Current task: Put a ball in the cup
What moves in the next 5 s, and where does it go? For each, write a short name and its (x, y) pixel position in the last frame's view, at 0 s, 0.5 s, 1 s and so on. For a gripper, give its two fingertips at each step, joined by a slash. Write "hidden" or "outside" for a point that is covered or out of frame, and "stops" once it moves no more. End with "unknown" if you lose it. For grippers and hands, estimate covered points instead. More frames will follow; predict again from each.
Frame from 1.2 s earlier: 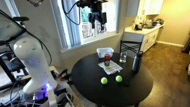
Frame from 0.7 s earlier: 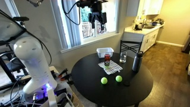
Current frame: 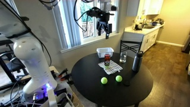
green tennis ball: (119, 79) (119, 79) (119, 79) (119, 79) (119, 79) (119, 79) (119, 79) (119, 79) (120, 79) (120, 79) (118, 70)
gripper: (107, 39)/(100, 36) (110, 47)/(106, 42) (112, 51)/(109, 46) (110, 57)/(107, 52) (109, 62)/(106, 57) (109, 62)/(106, 57) (113, 70)/(109, 66) (119, 76)/(114, 73) (122, 81)/(117, 78) (122, 81)/(118, 79) (120, 70)/(117, 69)

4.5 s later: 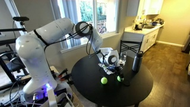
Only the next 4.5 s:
green tennis ball: (120, 78) (118, 69) (116, 60) (114, 52) (109, 51) (106, 51) (106, 52) (107, 54) hidden hidden
gripper: (122, 81)/(119, 79) (120, 69)/(117, 68) (119, 60)/(116, 59) (116, 54)/(113, 53) (111, 53)/(108, 52) (108, 53)/(104, 52) (108, 53)/(105, 52) (110, 53)/(105, 52) stops

